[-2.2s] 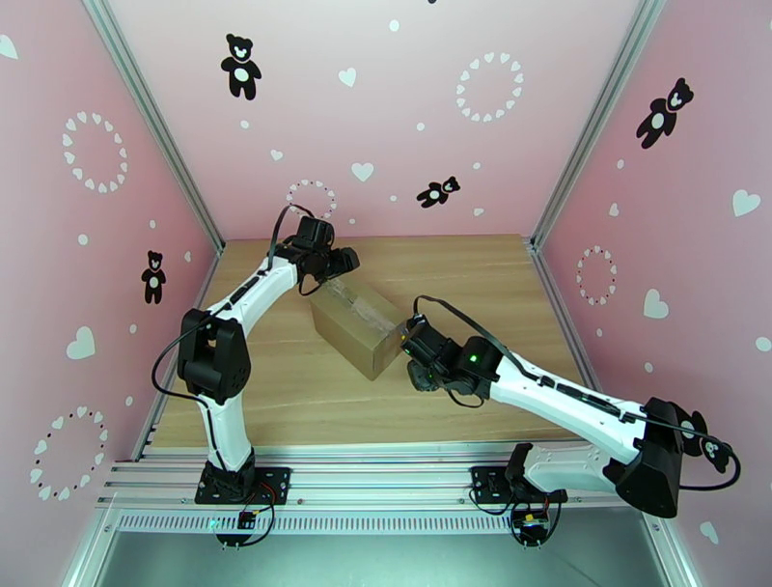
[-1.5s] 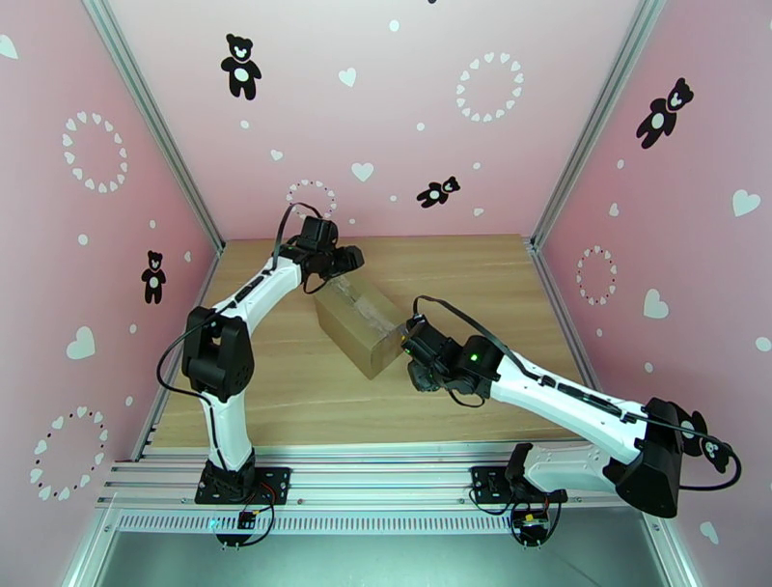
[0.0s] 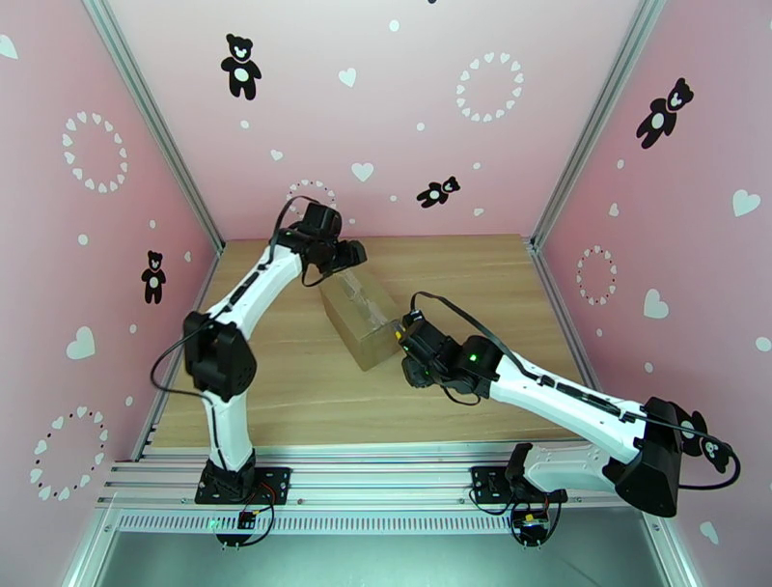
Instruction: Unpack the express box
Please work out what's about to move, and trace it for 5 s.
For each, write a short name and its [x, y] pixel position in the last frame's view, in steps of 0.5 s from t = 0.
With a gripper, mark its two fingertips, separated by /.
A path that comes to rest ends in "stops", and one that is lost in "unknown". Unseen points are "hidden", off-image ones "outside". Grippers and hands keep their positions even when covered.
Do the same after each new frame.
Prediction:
taped cardboard box: [363, 315] [363, 315] [363, 315] [362, 314] [364, 312] [369, 310] [371, 309] [372, 309] stops
left gripper: [355, 268]/[346, 273] [342, 313]/[336, 318] [338, 337]/[335, 344] [345, 334]/[342, 340] [349, 332]/[345, 338] [354, 331]/[350, 337] [357, 330]/[353, 337] [359, 330]/[356, 336] [361, 329]/[358, 335] stops

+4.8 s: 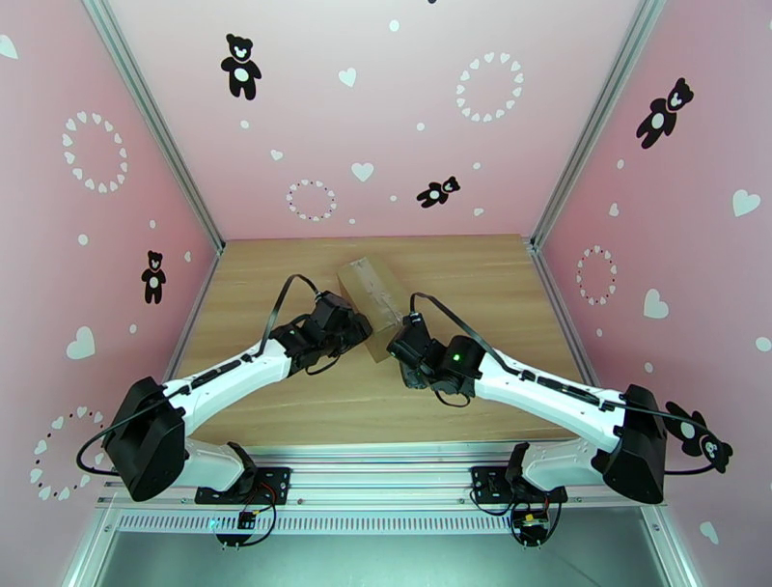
left gripper: [364, 329]/[361, 335] [367, 329]/[363, 335] [369, 326]/[365, 332] [370, 325]/[366, 331] [371, 323]/[367, 329] [371, 320]/[367, 326] [370, 312]/[365, 318] [369, 305]/[363, 311] [365, 298]/[359, 304] [361, 291]/[354, 296] [364, 283]/[356, 287]
right gripper: [405, 350]/[413, 345] [407, 350]/[414, 345] [407, 350]/[414, 345] [406, 350]/[413, 345] [405, 349]/[412, 344] [402, 351]/[409, 346] [396, 357]/[403, 352] [390, 362]/[397, 358] [392, 363]/[399, 358] [397, 363]/[404, 358] [401, 363]/[408, 359]

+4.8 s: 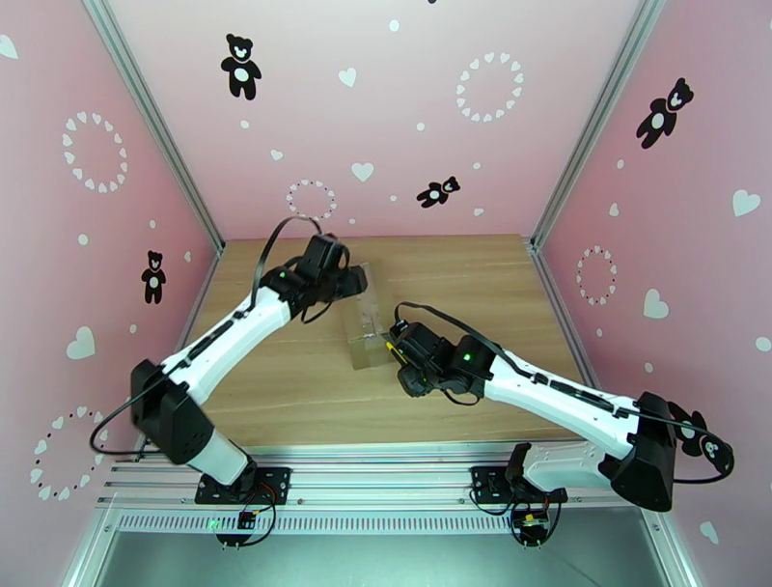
left gripper: [358, 287]/[351, 292] [372, 275]/[363, 280] [340, 267]/[332, 272] [345, 270]/[337, 275] [348, 273]/[340, 278] [347, 275]/[339, 280] [348, 277]/[339, 282] [347, 276]/[338, 281] [341, 289]/[333, 294] [334, 325]/[328, 331] [355, 334]/[350, 340]

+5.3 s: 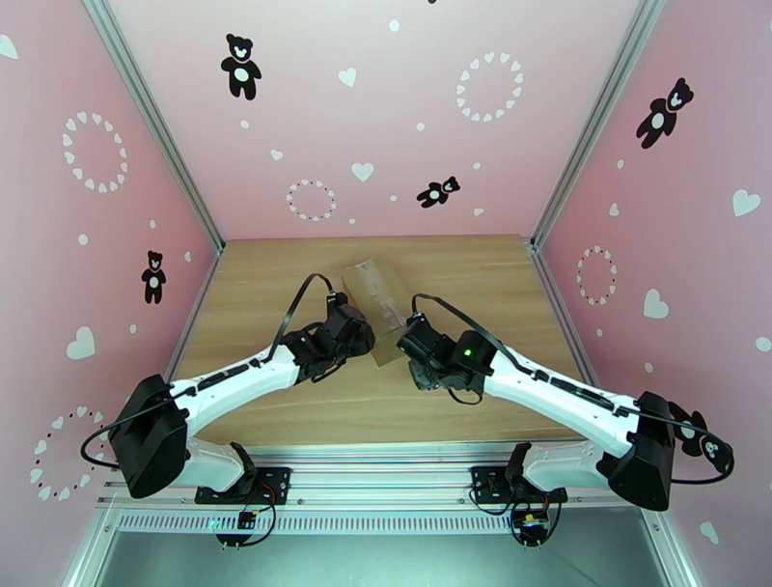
left gripper: [368, 339]/[363, 345] [370, 339]/[365, 345] [373, 338]/[368, 344] [374, 337]/[370, 343] [376, 336]/[371, 342] [376, 339]/[371, 345] [371, 338]/[365, 344] [368, 325]/[361, 331] [374, 311]/[367, 316] [380, 296]/[372, 301] [382, 293]/[373, 298]
right gripper: [411, 353]/[419, 348] [411, 353]/[419, 348] [411, 353]/[419, 348] [411, 353]/[418, 348] [409, 353]/[416, 348] [409, 356]/[416, 351] [407, 362]/[415, 357] stops

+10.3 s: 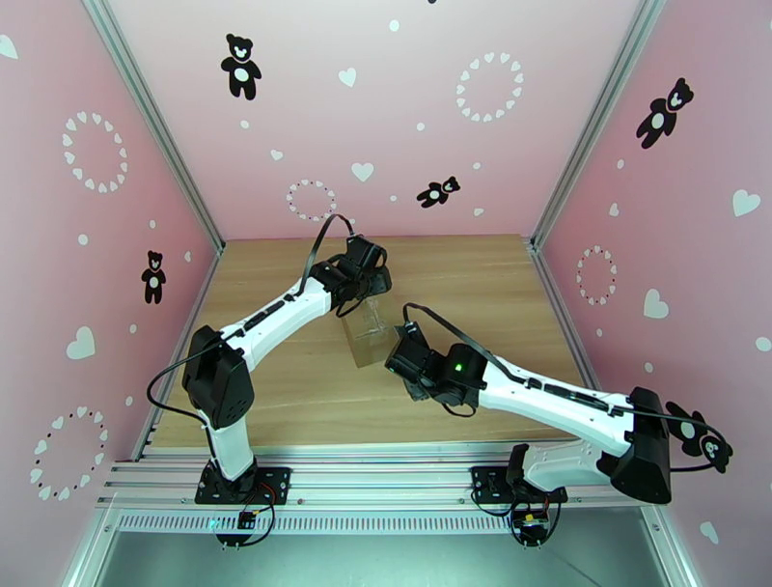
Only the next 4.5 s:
left gripper: [382, 292]/[374, 297] [369, 281]/[361, 286] [357, 271]/[348, 276] [346, 261]/[337, 266] [344, 259]/[336, 264] [345, 266]/[337, 271] [345, 267]/[337, 272] [347, 269]/[338, 274] [347, 266]/[339, 271] [341, 257]/[332, 262]
right gripper: [404, 360]/[411, 355] [404, 359]/[411, 354] [404, 358]/[411, 353] [404, 357]/[411, 352] [404, 353]/[411, 349] [404, 351]/[411, 346] [403, 348]/[410, 344] [402, 345]/[409, 341] stops

